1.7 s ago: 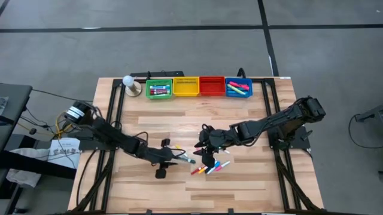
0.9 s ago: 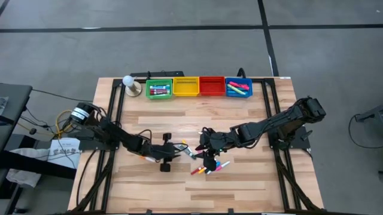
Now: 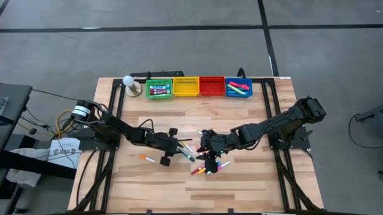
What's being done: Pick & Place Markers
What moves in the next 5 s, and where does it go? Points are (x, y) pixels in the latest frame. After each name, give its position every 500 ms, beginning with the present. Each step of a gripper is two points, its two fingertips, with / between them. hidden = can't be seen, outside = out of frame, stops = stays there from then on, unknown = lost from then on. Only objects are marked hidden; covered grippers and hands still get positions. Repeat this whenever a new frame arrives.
teal-capped marker: (186, 154) (189, 154) (188, 160) (185, 166) (179, 151) (169, 125) (160, 99) (156, 81) (157, 82) (157, 87) (157, 89)
robot's left gripper: (184, 149)/(183, 153) (183, 151)/(182, 155) (182, 159)/(182, 161) (183, 169)/(182, 171) (177, 156)/(177, 159) (166, 129)/(166, 132) (159, 101)/(161, 104) (156, 84)/(159, 86) (153, 83)/(155, 85) (153, 84)/(155, 86) (157, 86)/(160, 90)
robot's right gripper: (197, 158)/(197, 153) (196, 156)/(197, 150) (196, 155)/(197, 150) (196, 155)/(197, 150) (195, 154)/(196, 149) (194, 148)/(196, 144) (192, 132)/(195, 127) (196, 109)/(198, 105) (203, 109)/(205, 105) (204, 112)/(207, 109) (203, 117)/(206, 113)

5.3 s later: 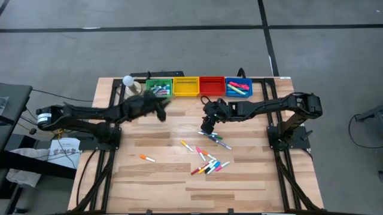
robot's left gripper: (169, 98)/(171, 101) (174, 142)/(174, 145) (160, 165)/(160, 167) (162, 168)/(161, 171) (167, 173)/(167, 176) (167, 173)/(167, 175) (167, 172)/(167, 175) (167, 173)/(167, 175) (168, 172)/(168, 176) (155, 153)/(155, 158) (161, 162)/(161, 165)
robot's right gripper: (203, 118)/(205, 114) (201, 139)/(203, 135) (202, 157)/(205, 153) (202, 163)/(204, 158) (208, 153)/(210, 148) (205, 155)/(207, 150) (217, 164)/(218, 159) (221, 177)/(222, 171) (209, 181)/(209, 176) (186, 169)/(185, 162) (199, 157)/(199, 152)

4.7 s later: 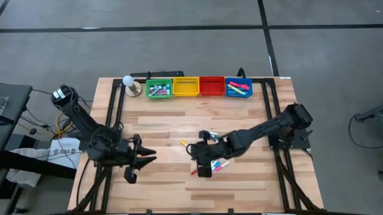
robot's left gripper: (157, 153)/(156, 158) (164, 165)/(164, 168) (164, 166)/(163, 169) (164, 166)/(164, 170) (165, 165)/(164, 170) (168, 163)/(168, 168) (188, 150)/(188, 155) (180, 133)/(180, 137) (167, 140)/(168, 144) (157, 148)/(156, 152) (152, 149)/(151, 153)
robot's right gripper: (192, 160)/(192, 154) (195, 156)/(196, 151) (202, 137)/(203, 132) (205, 137)/(206, 133) (205, 159)/(204, 154) (213, 171)/(212, 165) (217, 161)/(217, 156) (222, 136)/(223, 131) (218, 135)/(219, 130) (217, 136)/(219, 132) (225, 147)/(227, 143)

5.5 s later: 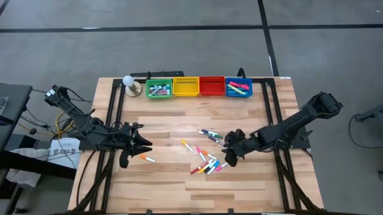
slim purple pen: (220, 143) (220, 143) (220, 143) (217, 144) (213, 123) (209, 92) (210, 83) (211, 85) stops
robot's left gripper: (153, 145)/(152, 149) (154, 146)/(153, 150) (155, 147)/(154, 151) (155, 146)/(155, 150) (156, 141)/(156, 145) (156, 137)/(157, 141) stops
robot's right gripper: (222, 151)/(224, 147) (222, 148)/(224, 144) (224, 147)/(226, 144) (225, 151)/(225, 150) (216, 128)/(216, 127) (213, 92)/(213, 92) (214, 87)/(214, 86) (215, 88)/(216, 87) (215, 91)/(217, 87) (214, 110)/(214, 106) (218, 134)/(218, 130)

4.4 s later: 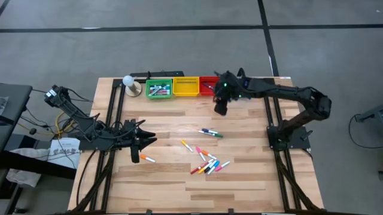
slim green pen: (211, 134) (211, 134) (212, 133) (211, 133) (209, 133) (206, 108) (212, 79) (215, 77) (212, 88) stops
robot's left gripper: (157, 135)/(157, 139) (157, 135)/(157, 139) (157, 136)/(157, 139) (157, 136)/(157, 139) (157, 136)/(157, 139) (157, 136)/(157, 139) (157, 136)/(157, 139) (157, 136)/(158, 140) (162, 141)/(162, 145) (162, 144)/(163, 148) (169, 157)/(169, 161)
robot's right gripper: (213, 102)/(214, 98) (216, 132)/(217, 128) (220, 141)/(220, 137) (220, 141)/(220, 139) (221, 143)/(221, 142) (210, 118)/(210, 117) (220, 81)/(221, 80) (219, 84)/(220, 83) (218, 89)/(220, 86) (216, 103)/(218, 98) (212, 144)/(212, 139)

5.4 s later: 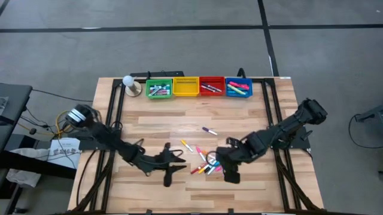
white marker with black cap: (211, 167) (211, 167) (211, 167) (211, 167) (211, 167) (211, 167) (214, 173) (216, 176) stops
white marker with blue cap: (214, 168) (214, 168) (214, 168) (214, 168) (214, 168) (214, 168) (217, 172) (220, 174) hidden hidden (222, 176)
robot's left gripper: (186, 162)/(187, 167) (196, 166)/(196, 170) (195, 172)/(195, 176) (195, 171)/(195, 175) (195, 168)/(196, 176) (194, 165)/(195, 173) (194, 169)/(194, 172) (195, 168)/(195, 170) (198, 165)/(198, 167) (198, 161)/(198, 163) (198, 161)/(198, 163)
robot's right gripper: (223, 167)/(224, 162) (228, 169)/(229, 164) (227, 168)/(228, 163) (228, 170)/(229, 165) (229, 171)/(230, 165) (228, 169)/(229, 164) (227, 169)/(228, 164) (224, 170)/(225, 165) (215, 167)/(216, 162) (213, 166)/(214, 157) (213, 163)/(214, 155)

